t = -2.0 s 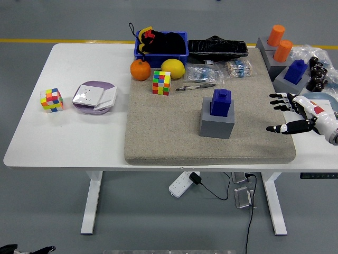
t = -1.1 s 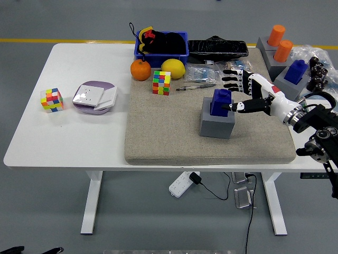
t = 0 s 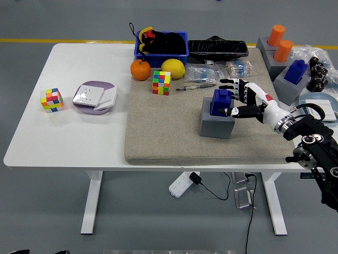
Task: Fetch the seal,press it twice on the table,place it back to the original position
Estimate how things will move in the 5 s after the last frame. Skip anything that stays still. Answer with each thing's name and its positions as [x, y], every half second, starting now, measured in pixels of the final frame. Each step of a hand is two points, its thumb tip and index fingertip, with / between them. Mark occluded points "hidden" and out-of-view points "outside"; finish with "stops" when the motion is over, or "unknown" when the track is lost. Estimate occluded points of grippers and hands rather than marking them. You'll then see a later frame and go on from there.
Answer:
blue block seal: [221, 104] [220, 104] [220, 103] [222, 94] [237, 79] [276, 88] [277, 109] [269, 121] [267, 120] [266, 107] [243, 87]
right robot hand: [218, 110]/[220, 81] [216, 107]/[217, 83] [213, 105]/[214, 85] [216, 95]/[218, 78] [231, 80]/[233, 62] [270, 88]/[274, 71] [271, 107]/[275, 93] [265, 120]/[268, 105] [261, 118]/[265, 105] [260, 106]/[264, 93] [239, 86]/[243, 72]

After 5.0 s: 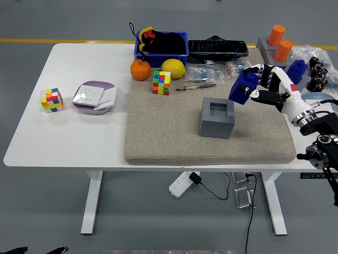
blue block seal: [243, 87] [219, 95] [215, 99] [215, 99] [217, 99] [217, 100] [220, 100] stops
right robot hand: [239, 86]/[243, 72] [216, 94]/[216, 79] [214, 98]/[216, 86] [214, 98]/[217, 88] [214, 100]/[217, 88] [214, 102]/[215, 91] [217, 101]/[217, 91] [215, 103]/[215, 93] [216, 104]/[215, 94] stops

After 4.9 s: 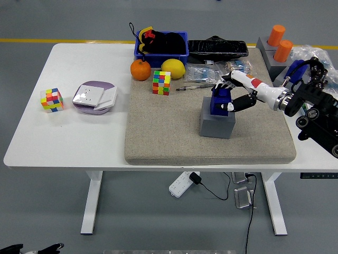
right robot hand: [215, 105]/[214, 95] [216, 108]/[214, 97] [216, 113]/[209, 93] [216, 114]/[209, 81] [225, 104]/[223, 72] [253, 91]/[258, 65] [282, 92]/[289, 77] [296, 104]/[302, 93] [301, 107]/[308, 99] [301, 109]/[309, 101] [303, 112]/[311, 103]

